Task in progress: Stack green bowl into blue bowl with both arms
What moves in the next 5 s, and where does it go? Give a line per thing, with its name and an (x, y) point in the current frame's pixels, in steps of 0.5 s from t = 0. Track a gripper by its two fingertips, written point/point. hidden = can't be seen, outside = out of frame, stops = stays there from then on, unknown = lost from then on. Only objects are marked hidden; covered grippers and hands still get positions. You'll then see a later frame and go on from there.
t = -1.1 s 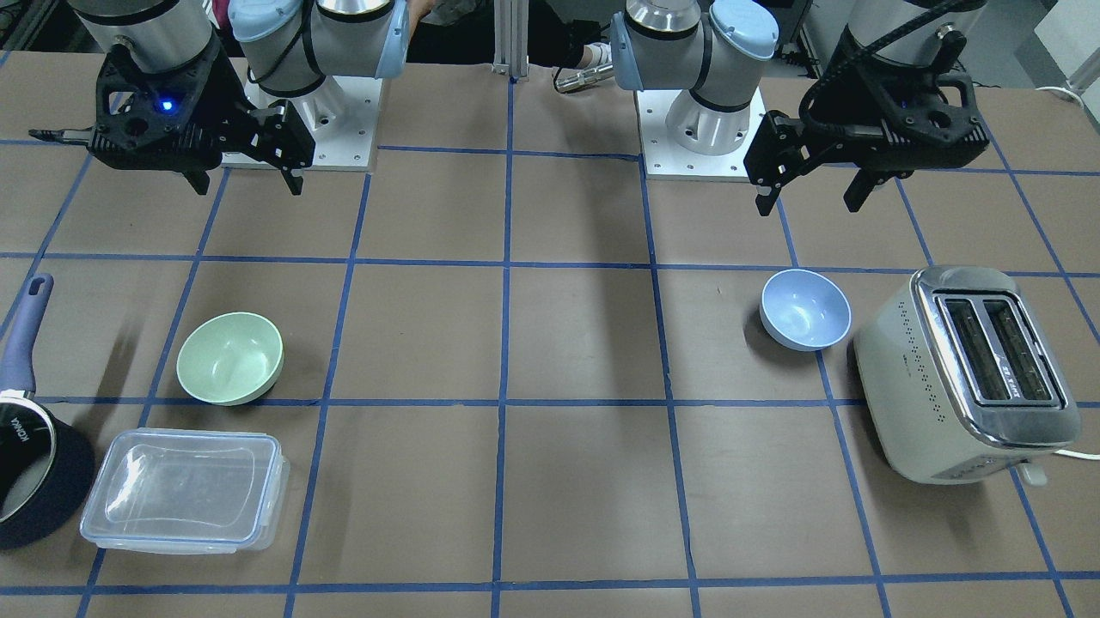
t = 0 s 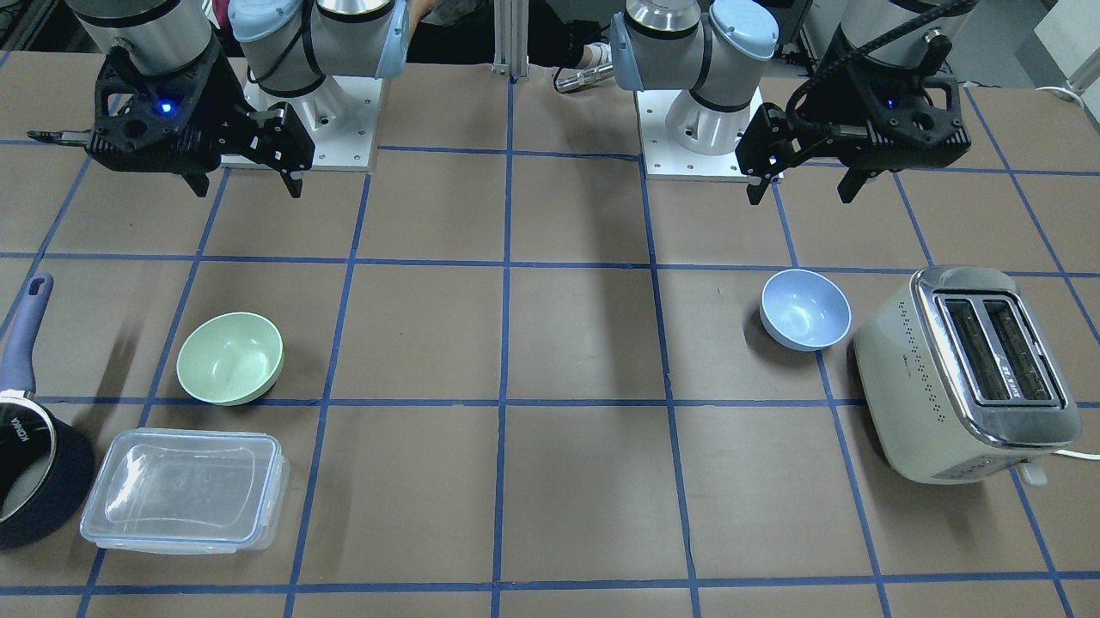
green bowl: (230, 357) (230, 357) (230, 357) (230, 357) (230, 357) (233, 353) (237, 347) (236, 343) (230, 342) (239, 341) (334, 339)
blue bowl: (804, 309) (804, 309) (804, 309) (804, 309) (804, 309) (722, 324) (607, 345) (531, 361) (508, 370) (488, 378) (488, 378)
robot's left gripper: (838, 198)/(755, 200) (808, 228)/(734, 230) (793, 271)/(732, 273) (786, 294)/(730, 298) (771, 304)/(742, 307) (725, 324)/(722, 324) (571, 341)/(568, 341) (469, 361)/(466, 361) (483, 373)/(453, 371) (604, 368)/(527, 362) (746, 286)/(665, 286)
robot's right gripper: (296, 193)/(211, 192) (290, 196)/(204, 194) (238, 231)/(157, 230) (187, 327)/(116, 319) (207, 358)/(143, 349) (232, 349)/(174, 342) (224, 346)/(202, 344) (197, 344)/(192, 344) (166, 341)/(162, 341) (197, 345)/(193, 345) (291, 344)/(287, 345)

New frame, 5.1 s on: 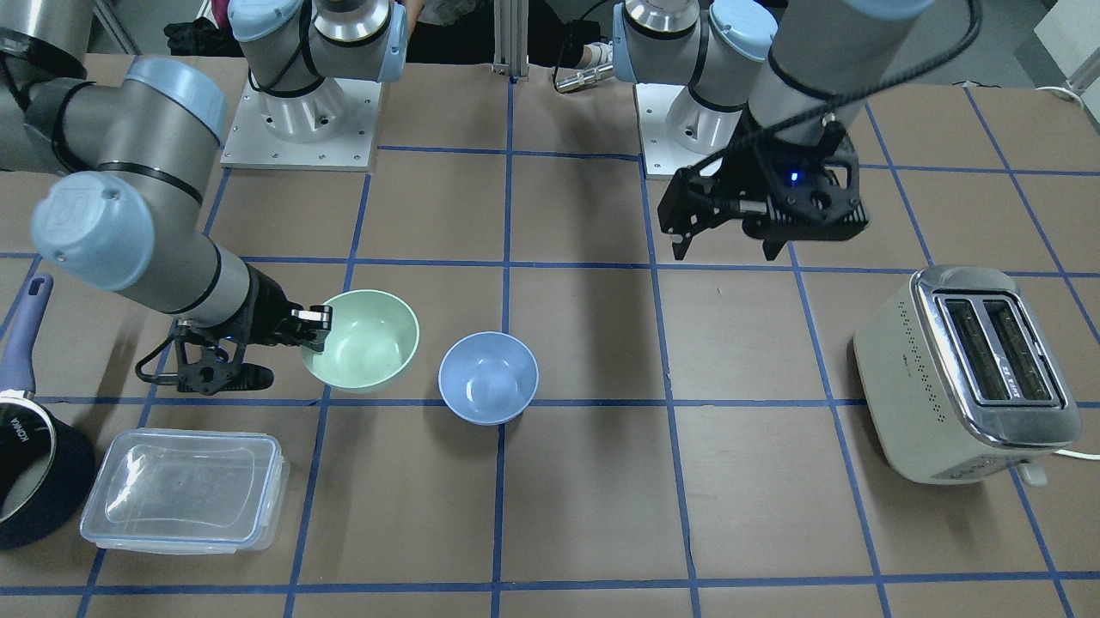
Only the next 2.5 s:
green bowl: (361, 338) (436, 345) (489, 354) (487, 368) stops
robot's left gripper: (764, 253)/(682, 253) (796, 197)/(709, 200) (792, 191)/(706, 193) (805, 198)/(718, 200) (817, 199)/(729, 205) (813, 201)/(726, 206)
robot's right gripper: (323, 343)/(319, 343) (420, 346)/(416, 347) (454, 355)/(450, 355) (460, 364)/(427, 365) (387, 337)/(314, 336) (296, 251)/(212, 245)

